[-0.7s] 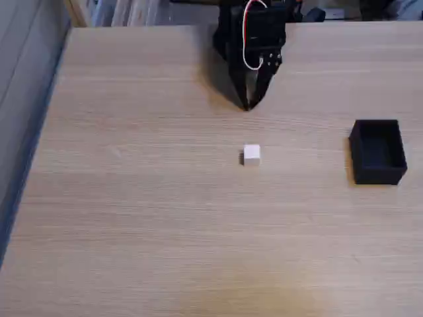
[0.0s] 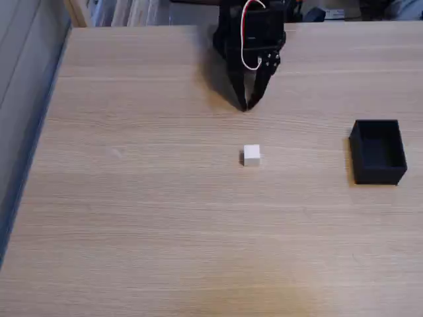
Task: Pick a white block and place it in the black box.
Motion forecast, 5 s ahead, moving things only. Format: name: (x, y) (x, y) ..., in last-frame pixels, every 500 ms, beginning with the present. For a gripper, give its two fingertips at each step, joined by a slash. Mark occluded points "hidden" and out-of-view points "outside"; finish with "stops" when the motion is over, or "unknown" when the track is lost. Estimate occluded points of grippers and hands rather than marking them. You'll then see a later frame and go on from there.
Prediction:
white block: (252, 155) (252, 155) (252, 155) (252, 155) (252, 155) (252, 155) (250, 155) (247, 156) (245, 156) (258, 149) (288, 138)
gripper: (248, 110)/(248, 110) (248, 110)/(248, 110) (248, 110)/(248, 110) (246, 106)/(246, 106) (245, 109)/(266, 108) (244, 116)/(276, 112) (243, 135)/(276, 131) (243, 154)/(278, 152) (240, 164)/(266, 162) (240, 160)/(251, 160) (282, 145)/(293, 142)

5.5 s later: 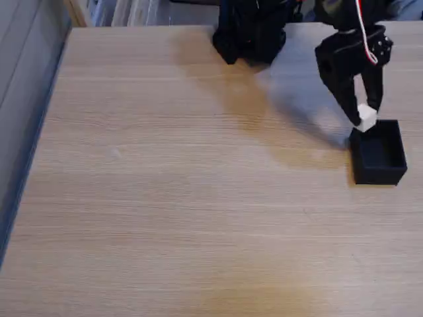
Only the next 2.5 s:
white block: (366, 118) (371, 132) (376, 147) (381, 158) stops
gripper: (363, 127)/(372, 121) (384, 136)/(394, 130) (385, 139)/(405, 127) (382, 140)/(397, 131) (283, 118)/(283, 118) (249, 110)/(249, 110)

